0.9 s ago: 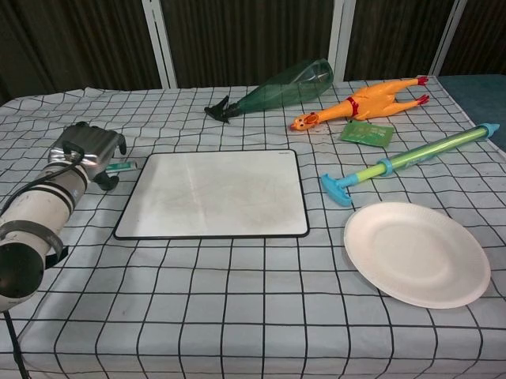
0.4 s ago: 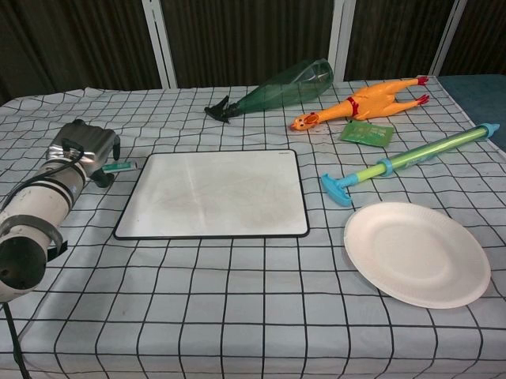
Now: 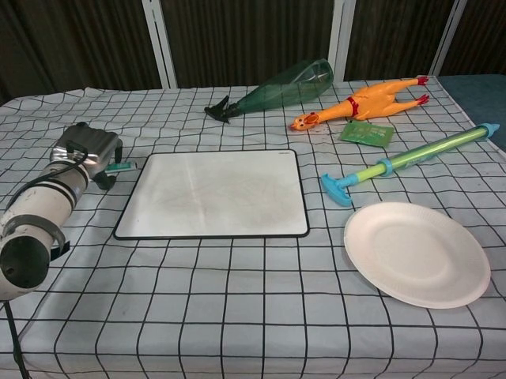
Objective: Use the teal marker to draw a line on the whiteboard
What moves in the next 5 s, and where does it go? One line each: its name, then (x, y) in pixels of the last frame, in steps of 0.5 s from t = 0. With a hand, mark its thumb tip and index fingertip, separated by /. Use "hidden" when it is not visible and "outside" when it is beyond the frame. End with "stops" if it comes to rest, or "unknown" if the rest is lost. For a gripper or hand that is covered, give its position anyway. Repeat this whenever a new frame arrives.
teal marker: (108, 168) (106, 173) (112, 162) (169, 161) (226, 172) (236, 176) (225, 181) (219, 186) (203, 186) (186, 184) (176, 163)
five-fingered robot hand: (114, 178)/(118, 162) (115, 180)/(116, 167) (121, 166)/(121, 155) (179, 161)/(179, 148) (237, 172)/(237, 158) (246, 177)/(247, 162) (236, 181)/(236, 167) (230, 186)/(230, 172) (214, 186)/(214, 171) (196, 183)/(196, 169) (186, 163)/(186, 149)

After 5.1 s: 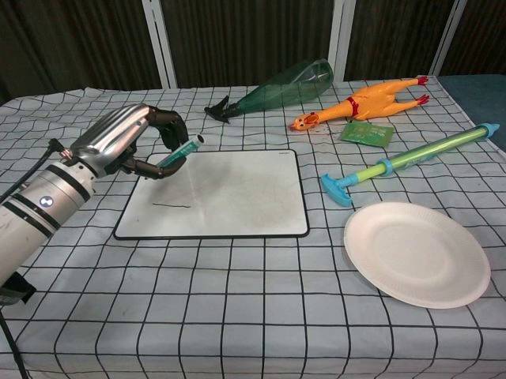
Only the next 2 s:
teal marker: (175, 158) (85, 178) (77, 188) stops
five-fingered robot hand: (184, 159)/(184, 144) (95, 182)/(98, 167) (81, 199)/(95, 176) (81, 192)/(99, 162) outside

